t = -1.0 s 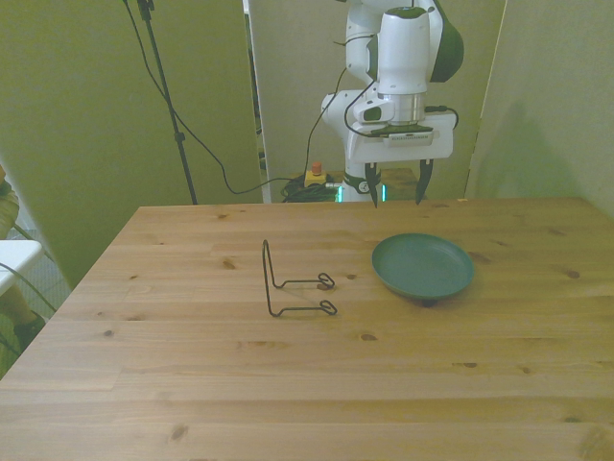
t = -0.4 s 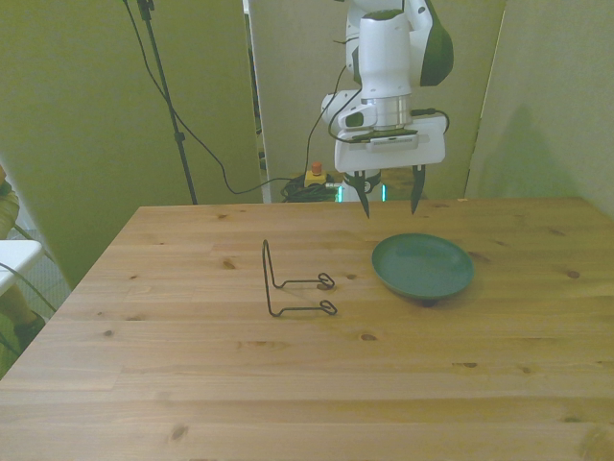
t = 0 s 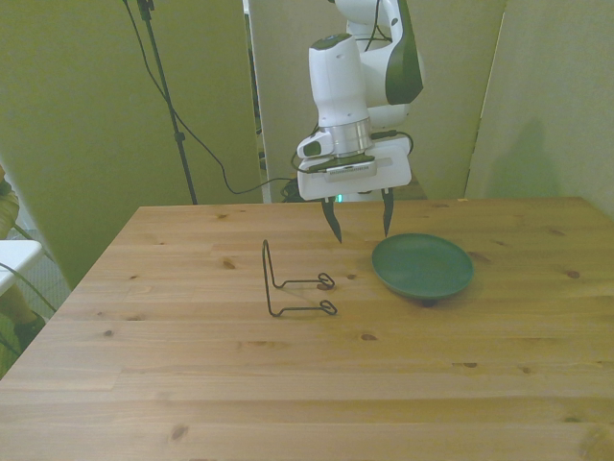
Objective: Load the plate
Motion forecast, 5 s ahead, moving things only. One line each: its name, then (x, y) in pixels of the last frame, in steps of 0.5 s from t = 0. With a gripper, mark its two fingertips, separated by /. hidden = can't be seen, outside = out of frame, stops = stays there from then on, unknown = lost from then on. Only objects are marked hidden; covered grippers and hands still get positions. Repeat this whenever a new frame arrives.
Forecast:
green plate: (422, 266) (422, 266) (422, 266) (422, 266) (422, 266) (422, 266) (424, 266) (427, 266) (430, 265) (421, 257) (404, 246)
robot gripper: (341, 243)/(386, 237) (339, 256)/(382, 246) (342, 262)/(385, 252) (349, 268)/(390, 256) (357, 271)/(397, 257) (367, 273)/(403, 258) (376, 272)/(401, 261) (381, 271)/(394, 265) (384, 269)/(389, 266) (374, 254)/(378, 251) (356, 231)/(361, 225)

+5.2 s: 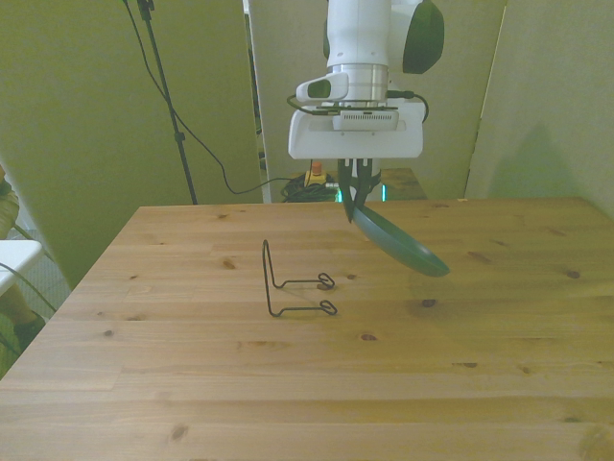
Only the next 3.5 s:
green plate: (399, 242) (356, 235) (312, 225) (287, 220) (272, 218) (273, 230) (275, 244) (278, 257)
robot gripper: (350, 224)/(356, 217) (313, 208)/(321, 202) (277, 194)/(285, 188) (254, 181)/(263, 176) (246, 175)/(255, 172) (248, 184)/(257, 184) (253, 196)/(259, 197) (257, 207)/(262, 210)

